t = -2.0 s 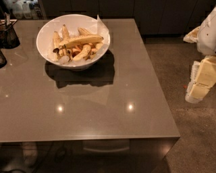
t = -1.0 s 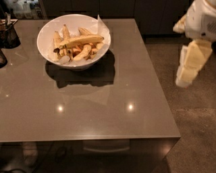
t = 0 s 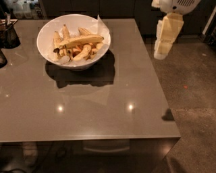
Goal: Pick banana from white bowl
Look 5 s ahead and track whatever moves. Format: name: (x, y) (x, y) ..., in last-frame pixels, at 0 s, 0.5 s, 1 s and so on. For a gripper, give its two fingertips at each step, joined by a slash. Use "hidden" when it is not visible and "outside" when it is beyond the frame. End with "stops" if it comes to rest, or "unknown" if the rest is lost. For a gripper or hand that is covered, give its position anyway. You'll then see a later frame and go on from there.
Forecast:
robot gripper: (159, 58)/(153, 5) (142, 44)/(138, 0) (131, 39)/(128, 0) (122, 35)/(119, 0) (107, 29)/(104, 1) (99, 28)/(93, 5) (94, 27)/(88, 9) (92, 31)/(86, 14) (91, 35)/(85, 19) (92, 39)/(86, 23) (92, 42)/(86, 26)

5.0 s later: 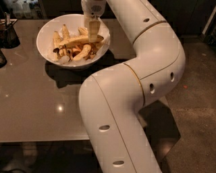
long yellow banana: (81, 41) (81, 41) (81, 41) (82, 40) (83, 40) (83, 38) (83, 32) (83, 32) (81, 29) (81, 27) (82, 24)
robot gripper: (92, 42)/(86, 26) (93, 43)/(88, 30) (94, 43)/(90, 33) (95, 42)/(92, 35) (95, 42)/(93, 35) (95, 38)/(93, 32) (95, 30)/(92, 23) (95, 29)/(92, 22) (93, 23)/(90, 16) (92, 19)/(89, 13) (91, 12)/(87, 6)

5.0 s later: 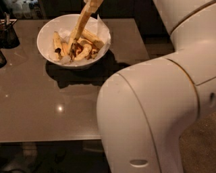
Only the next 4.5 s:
long yellow banana: (82, 24) (84, 21) (82, 23) (81, 24) (81, 27) (81, 26) (80, 24) (80, 26) (76, 26) (79, 33)
robot gripper: (91, 12)/(87, 6) (91, 10)/(87, 4) (90, 10)/(86, 4) (89, 12)/(85, 6) (87, 15)/(84, 8) (85, 12)/(82, 6) (83, 9)/(80, 3) (82, 11)/(79, 5) (78, 11)/(75, 4) (80, 16)/(77, 9)

